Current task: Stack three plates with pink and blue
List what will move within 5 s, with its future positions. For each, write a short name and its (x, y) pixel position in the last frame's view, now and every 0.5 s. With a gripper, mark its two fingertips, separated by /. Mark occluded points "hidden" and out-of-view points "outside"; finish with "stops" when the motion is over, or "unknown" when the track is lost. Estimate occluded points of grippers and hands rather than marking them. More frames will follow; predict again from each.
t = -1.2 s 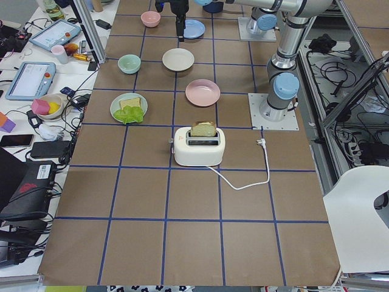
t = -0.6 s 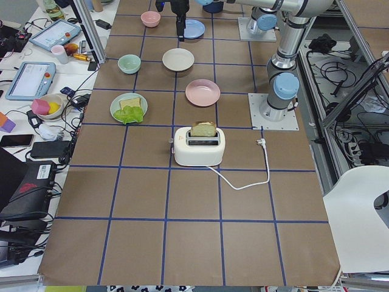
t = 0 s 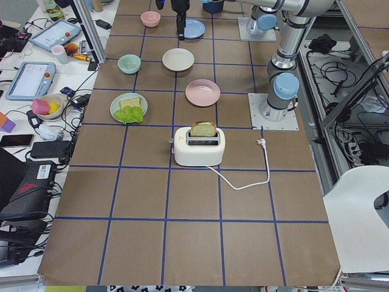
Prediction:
pink plate: (202, 92) (202, 92) (202, 92) (202, 92) (202, 92) (202, 92) (197, 88) (184, 70) (179, 58) stops
blue plate: (191, 29) (191, 29) (191, 29) (191, 29) (191, 29) (191, 29) (191, 29) (190, 29) (187, 27) (184, 24) (181, 20)
right gripper: (182, 41)/(182, 38) (177, 47)/(177, 45) (182, 61)/(182, 58) (193, 80)/(193, 76) (199, 83)/(199, 80) (202, 84)/(202, 81) (197, 77)/(197, 76) (182, 57)/(182, 55) (177, 46)/(177, 44) (174, 40)/(174, 38) (173, 41)/(173, 38)
left gripper: (184, 27)/(184, 25) (180, 21)/(180, 19) (180, 19)/(180, 17) (183, 19)/(183, 17) (184, 21)/(184, 19) (185, 23)/(185, 21) (186, 24)/(186, 22) (185, 23)/(185, 21) (183, 19)/(183, 18) (180, 15)/(180, 14) (178, 11)/(178, 9)

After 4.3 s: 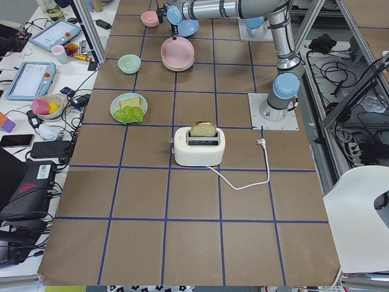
blue plate: (185, 26) (182, 21) (179, 17) (177, 27) (176, 42) (175, 53) (177, 55) stops
right gripper: (174, 40)/(174, 38) (173, 40)/(173, 38) (172, 41)/(172, 38) (178, 37)/(178, 35) (186, 33)/(186, 30) (191, 31)/(191, 28) (191, 34)/(191, 32) stops
left gripper: (181, 17)/(181, 15) (179, 13)/(179, 11) (177, 8)/(177, 6) (178, 18)/(178, 16) (179, 32)/(179, 31) (180, 43)/(180, 41) (182, 45)/(182, 43) (177, 41)/(177, 39) outside outside outside

